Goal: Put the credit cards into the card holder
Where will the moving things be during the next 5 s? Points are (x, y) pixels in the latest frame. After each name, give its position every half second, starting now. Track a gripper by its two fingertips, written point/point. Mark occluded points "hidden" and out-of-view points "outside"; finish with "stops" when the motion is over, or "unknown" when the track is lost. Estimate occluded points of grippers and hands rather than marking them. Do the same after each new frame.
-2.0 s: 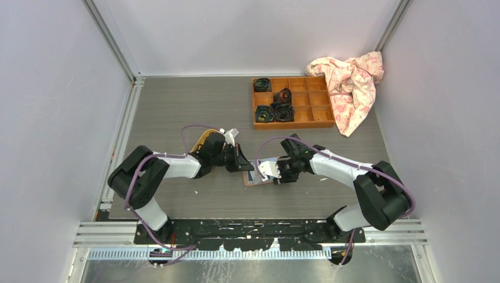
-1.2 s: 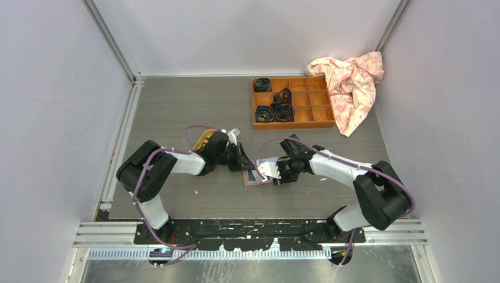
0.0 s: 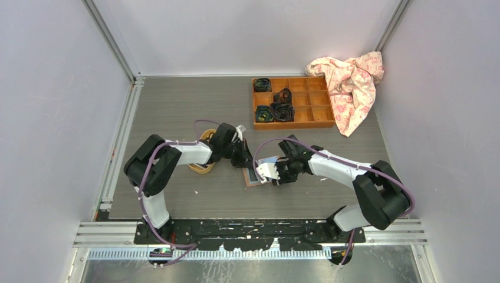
robot's left gripper: (257, 167)/(258, 166) (259, 167)/(259, 167) (259, 167)/(260, 166) (260, 167)/(260, 166) (260, 167)/(261, 166) (261, 166)/(261, 166) (261, 166)/(262, 165) (261, 166)/(263, 165) (254, 163)/(256, 163) (226, 160)/(241, 168) (216, 163)/(230, 169)
robot's right gripper: (280, 181)/(278, 175) (280, 181)/(278, 175) (279, 181)/(277, 175) (279, 182)/(277, 175) (264, 182)/(263, 175) (254, 175)/(254, 173) (256, 171)/(257, 169) (268, 169)/(268, 167) (273, 159)/(275, 154) (273, 158)/(276, 154) (276, 162)/(280, 160)

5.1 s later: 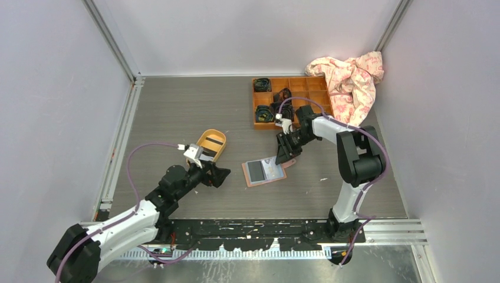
robot's left gripper: (216, 163)/(229, 169) (221, 166)/(231, 170) (226, 172)/(235, 176) (233, 173)/(243, 177) (239, 172)/(248, 175) (241, 172)/(247, 174) (257, 171)/(260, 172) (265, 169)/(268, 170) stops

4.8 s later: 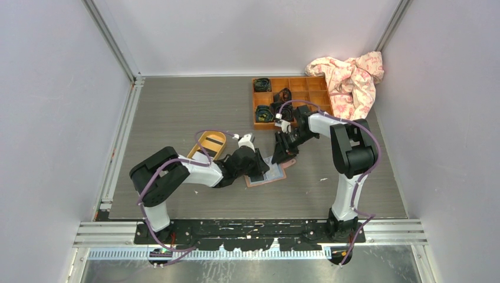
robot's left gripper: (265, 168)/(269, 168) (264, 169)/(269, 168) (261, 171)/(266, 171) (259, 172)/(264, 172) (250, 170)/(255, 170) (231, 179)/(236, 179) (228, 179)/(233, 179) (224, 177)/(231, 178) (198, 161)/(211, 159) (181, 176)/(194, 169) (188, 174)/(197, 168)
robot's right gripper: (272, 162)/(276, 163) (270, 160)/(273, 162) (268, 160)/(270, 162) (266, 160)/(269, 162) (265, 161)/(267, 163) (256, 169)/(258, 171) (251, 174)/(255, 174) (252, 177)/(254, 176) (247, 158)/(253, 146) (209, 152)/(214, 143) (204, 158)/(210, 152)

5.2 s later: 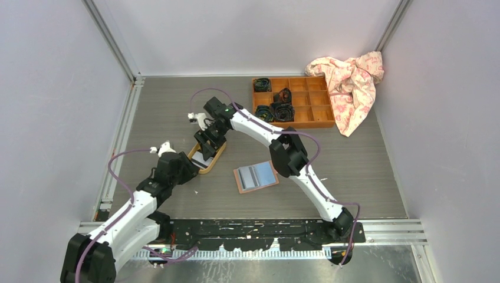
robot's right gripper: (205, 160)/(211, 154) (202, 165)/(207, 160) (202, 167)/(207, 165) (197, 164)/(201, 163) (199, 165)/(204, 163) (195, 162)/(201, 162) (200, 163)/(206, 162) (198, 166)/(204, 165) (202, 161)/(207, 161) (204, 159)/(208, 160) (200, 165)/(204, 165)

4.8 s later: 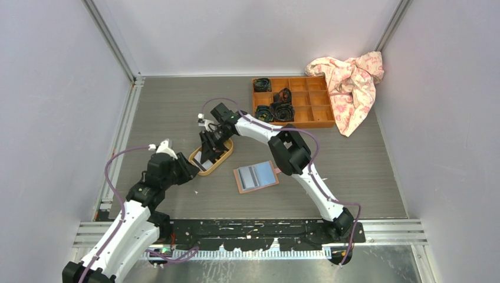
black credit card: (210, 159) (210, 159) (209, 157) (209, 155) (209, 153) (211, 149) (213, 145) (218, 141) (237, 144) (243, 144) (243, 144)
robot's left gripper: (194, 171)/(199, 169) (193, 174)/(198, 172) (192, 172)/(197, 170) (192, 173)/(197, 171) (192, 173)/(197, 171) (192, 173)/(197, 171) (195, 172)/(200, 170) (205, 166)/(212, 163) (224, 163)/(227, 166) (240, 164)/(244, 169) (242, 155)/(245, 157)
robot's right gripper: (201, 164)/(205, 164) (200, 166)/(205, 164) (202, 164)/(203, 164) (205, 157)/(207, 157) (204, 157)/(206, 157) (207, 155)/(208, 155) (212, 147)/(212, 147) (218, 144)/(218, 144) (236, 147)/(236, 146) (243, 145)/(243, 145) (241, 149)/(241, 149)

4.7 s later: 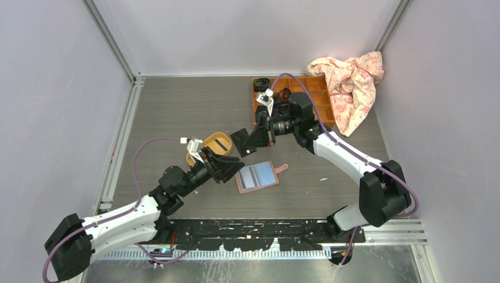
black credit card: (243, 143) (242, 145) (241, 158) (246, 168) (252, 172) (259, 172) (265, 173) (264, 171) (262, 170) stops
robot's left gripper: (239, 158)/(244, 162) (245, 155)/(245, 155) (241, 166)/(242, 167) (246, 178)/(246, 179) (238, 172)/(244, 179) (231, 180)/(236, 182) (249, 177)/(252, 178) (244, 179)/(246, 180) (240, 180)/(242, 180) stops
robot's right gripper: (242, 146)/(242, 146) (241, 149)/(241, 149) (253, 163)/(251, 145) (253, 169)/(250, 158) (252, 162)/(252, 162) (264, 163)/(264, 163) (265, 164)/(265, 164) (264, 162)/(264, 162) stops

